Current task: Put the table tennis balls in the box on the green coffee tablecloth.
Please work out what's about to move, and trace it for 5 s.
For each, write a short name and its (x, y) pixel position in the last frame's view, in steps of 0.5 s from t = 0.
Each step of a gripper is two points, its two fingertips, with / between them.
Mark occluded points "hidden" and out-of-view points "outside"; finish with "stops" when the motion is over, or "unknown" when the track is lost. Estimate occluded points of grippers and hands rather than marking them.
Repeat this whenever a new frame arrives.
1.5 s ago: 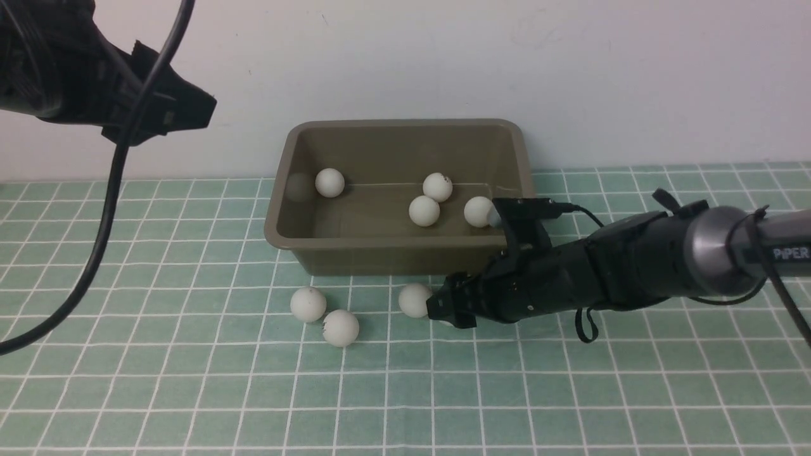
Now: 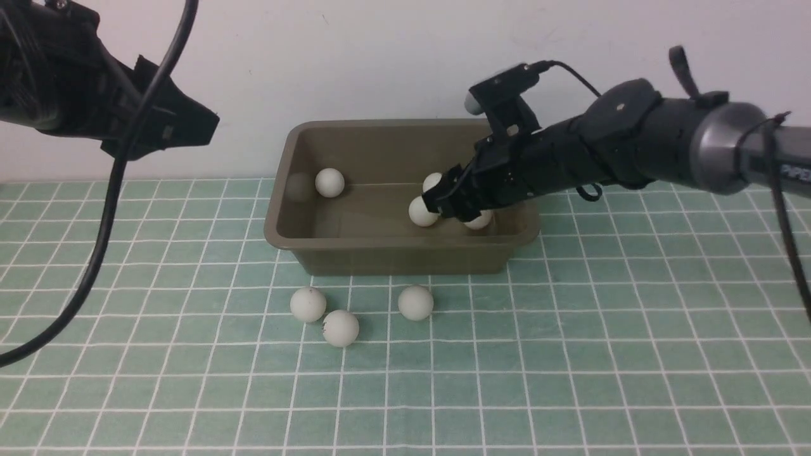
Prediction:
white table tennis ball: (308, 304) (308, 304) (308, 304) (308, 304) (308, 304) (311, 295) (315, 280) (328, 267) (353, 256) (378, 244) (392, 245)
robot's left gripper: (168, 107)/(208, 128) (170, 123)/(208, 145) (173, 190)/(207, 212) (238, 289)/(266, 300) (278, 280)/(304, 287) (297, 289)/(321, 295) (307, 266)/(327, 271) (322, 163)/(342, 172) (280, 167)/(309, 179) (248, 253)/(274, 261) (268, 323)/(294, 330)
robot's right gripper: (431, 196)/(453, 183) (437, 179)/(469, 156) (541, 13)/outside (533, 40)/(564, 14) (527, 42)/(558, 20) (528, 36)/(560, 14) (528, 24)/(562, 4) stops

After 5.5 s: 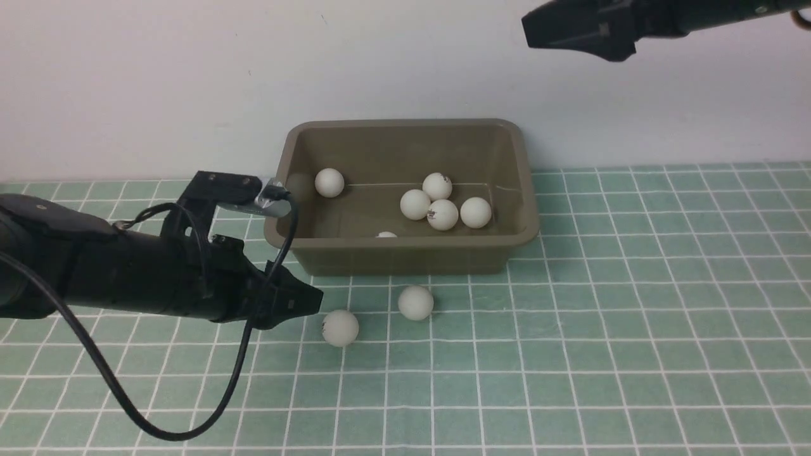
white table tennis ball: (387, 246) (367, 246) (352, 247) hidden hidden (369, 247) (368, 247) hidden hidden hidden hidden
white table tennis ball: (341, 328) (340, 327) (336, 323) (374, 242) (370, 229) (367, 218) (370, 219) (376, 224) (390, 228) hidden hidden
robot's left gripper: (294, 295)/(321, 304) (318, 303)/(349, 317) (318, 320)/(348, 333) (363, 248)/(385, 262) (365, 156)/(387, 173) (347, 144)/(380, 159) (321, 245)/(349, 260) (355, 388)/(380, 396) (385, 305)/(414, 319) (406, 276)/(448, 296) (416, 288)/(454, 305)
robot's right gripper: (530, 29)/(561, 7) (529, 30)/(561, 9) (528, 36)/(558, 14) (525, 33)/(556, 12) (525, 34)/(555, 13) (525, 37)/(555, 15) (523, 46)/(552, 24) (524, 47)/(552, 24) (523, 48)/(551, 25) (522, 55)/(549, 32) (522, 56)/(549, 32)

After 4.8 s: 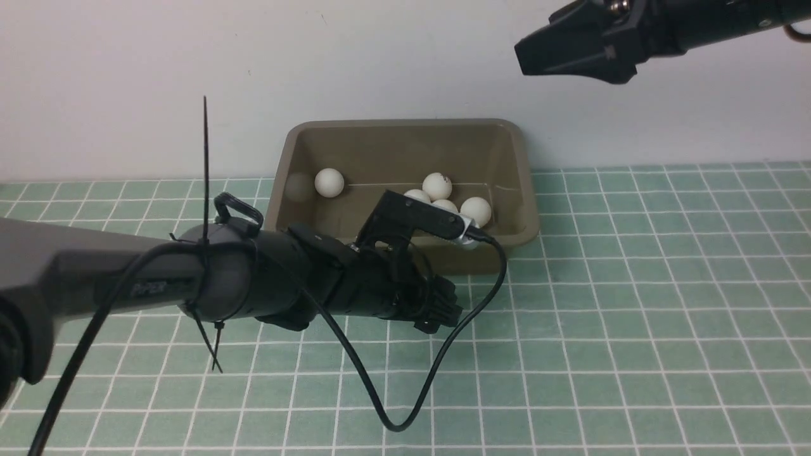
robot's left gripper: (412, 284)/(453, 302) (442, 298)/(466, 308) (457, 204)/(482, 221) (322, 153)/(354, 170) (294, 39)/(345, 60) (289, 11)/(342, 33) (307, 12)/(359, 34) (317, 13)/(369, 36) (322, 13)/(373, 36) (345, 16)/(394, 40) (358, 19)/(406, 42)
robot's right gripper: (522, 56)/(549, 32) (522, 56)/(549, 32) (522, 56)/(549, 32) (523, 51)/(550, 28) outside outside outside (799, 338)/outside (791, 378)/outside outside outside

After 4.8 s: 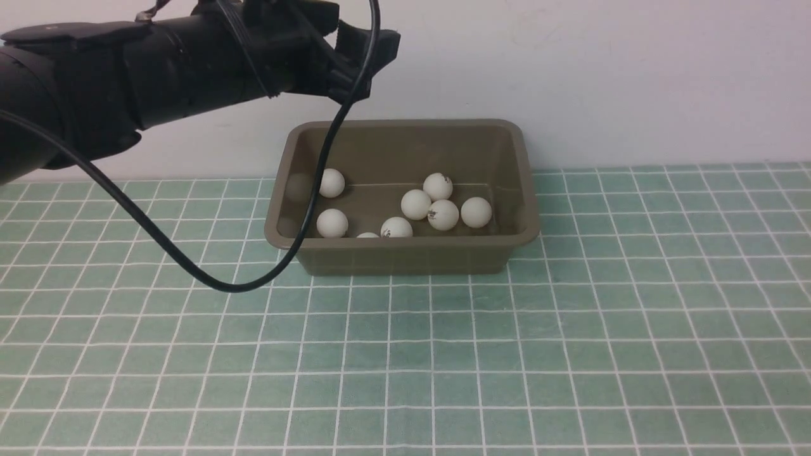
robot's left gripper: (347, 17)/(396, 40) (379, 24)/(425, 47) (400, 29)/(444, 55) outside/(432, 14) outside (296, 12)/(351, 48) outside/(31, 162) outside/(39, 415) outside outside outside

